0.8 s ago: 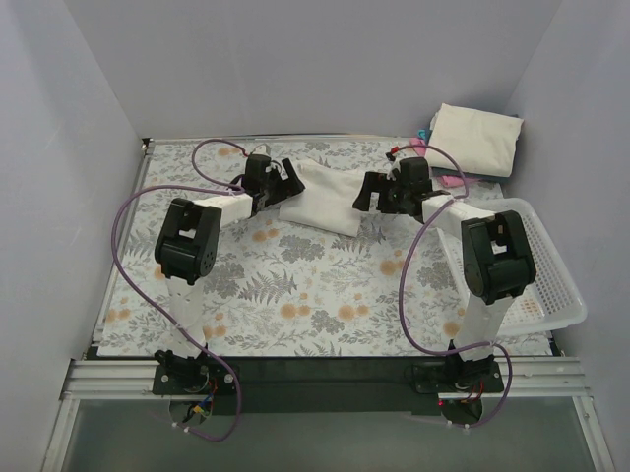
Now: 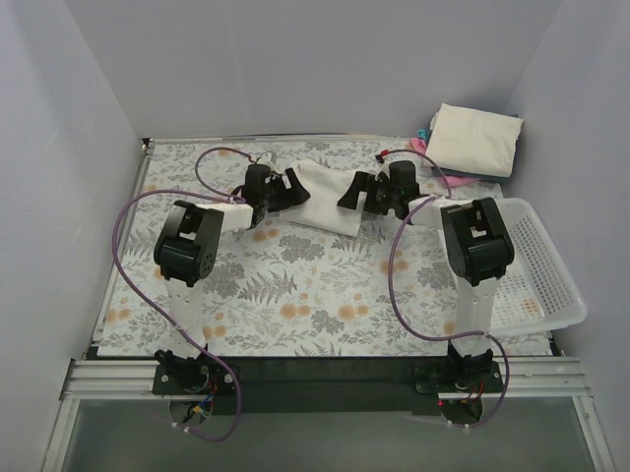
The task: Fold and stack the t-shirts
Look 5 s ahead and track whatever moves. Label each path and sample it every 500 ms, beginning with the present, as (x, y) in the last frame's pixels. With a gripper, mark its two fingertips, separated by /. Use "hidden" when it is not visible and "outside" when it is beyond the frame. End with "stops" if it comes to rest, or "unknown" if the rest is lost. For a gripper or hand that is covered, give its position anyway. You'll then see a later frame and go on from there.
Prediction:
folded white t-shirt: (325, 197) (320, 196) (314, 196) (315, 194) (346, 178) (396, 152) (445, 127) (468, 123) (474, 134) (478, 141) (478, 141)
robot's left gripper: (290, 202)/(310, 196) (294, 205)/(311, 200) (295, 206)/(310, 201) (292, 208)/(307, 204) (288, 204)/(304, 200) (286, 214)/(302, 209) (286, 221)/(301, 216) (283, 221)/(298, 216) (282, 218)/(298, 213) (262, 201)/(286, 193) (217, 192)/(246, 177)
robot's right gripper: (338, 204)/(360, 208) (316, 198)/(337, 201) (309, 196)/(320, 197) (312, 197)/(314, 197) (362, 166)/(366, 166) (397, 133)/(400, 132) (468, 108)/(472, 108) (473, 110)/(478, 110) (467, 114)/(506, 115) (449, 126)/(488, 126) (406, 192)/(443, 194)

